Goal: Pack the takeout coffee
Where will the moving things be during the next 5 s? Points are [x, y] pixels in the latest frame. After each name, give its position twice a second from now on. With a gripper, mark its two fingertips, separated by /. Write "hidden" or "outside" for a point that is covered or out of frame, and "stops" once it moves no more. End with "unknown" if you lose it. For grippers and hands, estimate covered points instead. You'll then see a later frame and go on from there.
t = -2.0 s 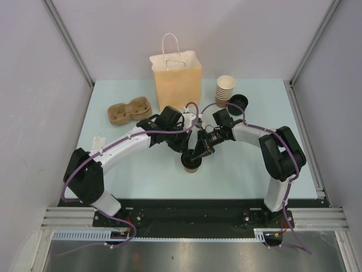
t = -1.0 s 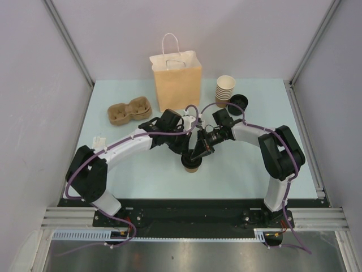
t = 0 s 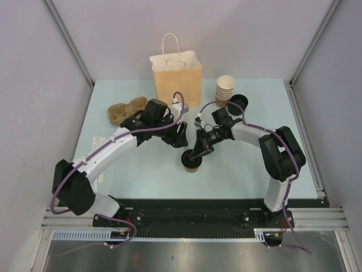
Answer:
robot's left gripper: [180, 139]/[188, 144] [178, 144]/[186, 150] [179, 144]/[187, 150] [178, 147]/[186, 152] [177, 147]/[185, 151] [177, 146]/[185, 150] [181, 147]/[188, 152] [185, 135]/[191, 145] [189, 137]/[192, 149] [188, 143]/[191, 155] [189, 145]/[191, 154]
robot's right gripper: [190, 158]/[191, 159] [192, 155]/[193, 155] [202, 161]/[204, 161] [202, 163]/[204, 163] [198, 154]/[200, 154] [197, 147]/[198, 147] [200, 143]/[202, 143] [200, 145]/[202, 145] [198, 147]/[200, 147] [196, 150]/[198, 150] [195, 151]/[197, 151]

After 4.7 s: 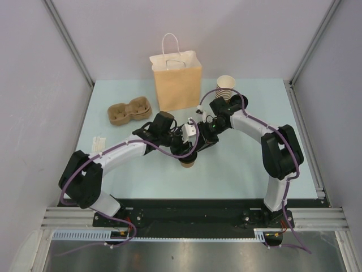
robot's left gripper: [189, 144]/[191, 154] [190, 145]/[192, 153] [190, 145]/[192, 153] [191, 145]/[193, 151] [190, 143]/[192, 153] [183, 136]/[190, 152] [177, 137]/[189, 149] [176, 144]/[190, 153] [178, 148]/[192, 156] stops
robot's right gripper: [196, 151]/[197, 151] [195, 149]/[197, 149] [196, 150]/[197, 149] [196, 150]/[196, 150] [195, 150]/[196, 150] [194, 145]/[203, 146] [206, 132]/[218, 132] stops

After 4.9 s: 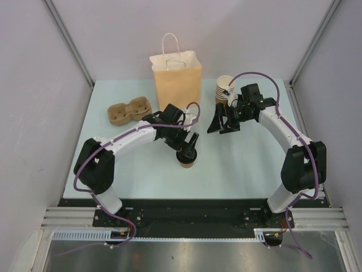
coffee cup with black lid: [186, 156] [186, 156] [169, 147] [143, 137] [134, 136] stops
robot's left gripper: [180, 149]/[193, 157] [181, 149]/[193, 157] [170, 146]/[182, 153] [133, 127]/[146, 132] [129, 130]/[142, 134] [128, 131]/[139, 134] [125, 130]/[139, 133] [118, 101]/[132, 106] [124, 101]/[134, 109] [129, 109]/[131, 117] [132, 113]/[132, 117]

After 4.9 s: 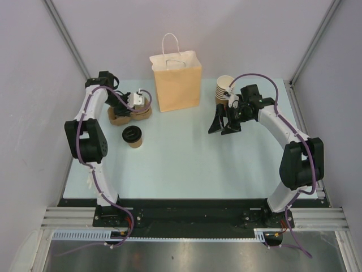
brown pulp cup carrier: [130, 110] [130, 110] [130, 110] [130, 110] [130, 110] [129, 108] [127, 101] [129, 98] [148, 113] [135, 146] [133, 160]
robot's left gripper: [131, 112]/[131, 116] [135, 111]/[134, 115] [137, 109]/[136, 116] [138, 111]/[137, 115] [138, 113]/[138, 115] [138, 111]/[138, 111] [135, 102]/[135, 102] [135, 96]/[135, 96] [156, 115]/[156, 115] [148, 148]/[148, 148] [143, 166]/[143, 166]
robot's right gripper: [209, 132]/[221, 133] [209, 133]/[221, 134] [209, 133]/[221, 135] [209, 133]/[221, 135] [210, 133]/[221, 135] [210, 133]/[221, 135] [209, 133]/[221, 135] [210, 132]/[222, 134] [213, 129]/[224, 131] [217, 129]/[228, 131] [219, 126]/[230, 129]

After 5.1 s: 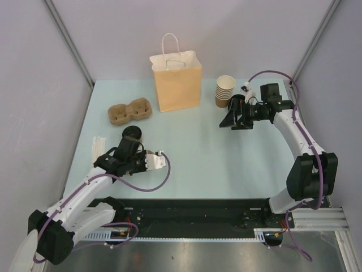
paper bag with white handles: [177, 81] [177, 81] [177, 81] [177, 81] [177, 81] [177, 81] [177, 81] [177, 87] [178, 103] [183, 127] [191, 154]
robot's left gripper: [142, 164]/[142, 164] [140, 163]/[142, 179] [149, 124]/[157, 145] [168, 67]/[181, 87] [179, 70]/[186, 83] [161, 62]/[170, 76] [163, 59]/[171, 73] [169, 68]/[171, 72] [173, 84]/[173, 84] [173, 119]/[173, 119] [180, 153]/[180, 153]
robot's right gripper: [220, 126]/[231, 128] [230, 122]/[241, 125] [247, 122]/[259, 126] [248, 125]/[261, 128] [249, 127]/[262, 130] [250, 125]/[263, 129] [250, 125]/[262, 129] [250, 125]/[262, 129] [253, 119]/[265, 122] [264, 102]/[280, 96] [231, 111]/[241, 88]

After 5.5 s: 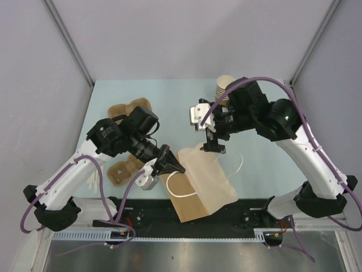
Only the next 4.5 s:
paper bag with white handles: [199, 183] [194, 186] [191, 189] [195, 182] [201, 172] [206, 166] [200, 161] [203, 159] [204, 156] [204, 154]
robot's left gripper: [184, 173]/[184, 173] [179, 177]/[179, 177] [178, 179]/[178, 179] [178, 176]/[172, 184] [152, 138]/[155, 168] [141, 110]/[144, 131] [143, 124]/[139, 143] [149, 137]/[142, 153] [152, 144]/[145, 154] [150, 148]/[146, 153]
robot's right gripper: [200, 148]/[198, 121] [197, 159]/[193, 143] [193, 156]/[190, 147] [190, 149]/[190, 149] [205, 139]/[205, 139] [214, 129]/[214, 129] [214, 127]/[214, 127] stops

